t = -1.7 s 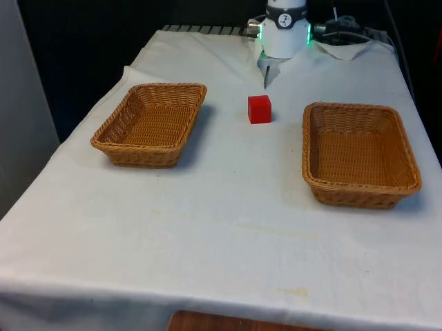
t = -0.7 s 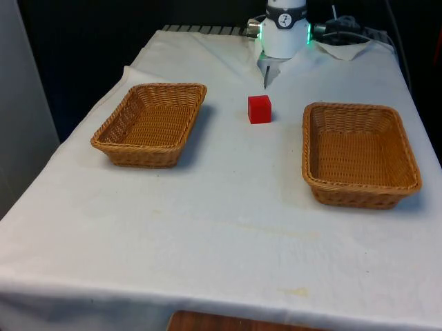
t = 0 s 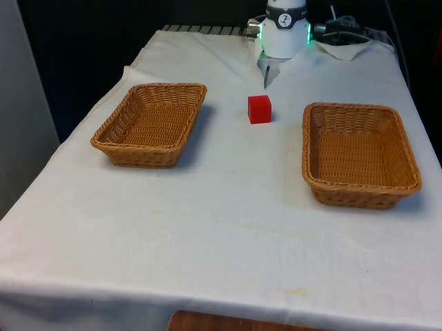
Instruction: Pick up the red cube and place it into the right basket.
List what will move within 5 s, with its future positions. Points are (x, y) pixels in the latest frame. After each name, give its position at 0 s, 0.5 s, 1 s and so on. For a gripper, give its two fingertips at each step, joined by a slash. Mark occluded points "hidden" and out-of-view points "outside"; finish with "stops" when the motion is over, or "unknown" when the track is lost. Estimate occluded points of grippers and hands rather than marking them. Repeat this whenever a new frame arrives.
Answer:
black two-finger gripper: outside outside outside (253, 15)/(301, 12) (247, 43)/(291, 39) (244, 62)/(285, 58) (247, 75)/(288, 71) (249, 87)/(288, 83) (245, 96)/(284, 93) (241, 105)/(280, 103) (240, 111)/(278, 109)

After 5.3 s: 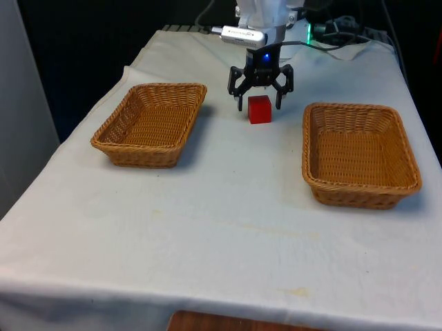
red cube: (260, 110) (260, 110) (261, 106) (264, 95) (264, 81) (256, 75) (241, 73) (221, 75) (201, 76) (187, 77) (174, 84)
black two-finger gripper: (240, 111)/(278, 109) (246, 114)/(273, 112) (249, 110)/(273, 109) (252, 100)/(276, 98) (252, 86)/(278, 83) (243, 80)/(269, 77) (228, 78)/(255, 76) (208, 79)/(235, 78) (188, 80)/(215, 80) (174, 81)/(201, 82) (161, 87)/(188, 90)

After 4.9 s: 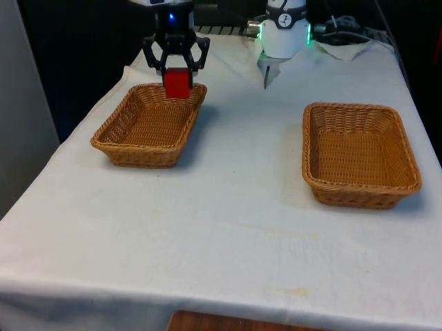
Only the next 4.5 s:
red cube: (177, 83) (162, 90) (160, 107) (163, 118) stops
black two-finger gripper: (164, 86)/(191, 88) (149, 92)/(176, 96) (146, 109)/(173, 113) (149, 119)/(176, 123) (145, 117)/(182, 122) (143, 106)/(186, 108) (146, 87)/(191, 87) (156, 66)/(204, 65) (158, 50)/(207, 50) (157, 43)/(207, 42)

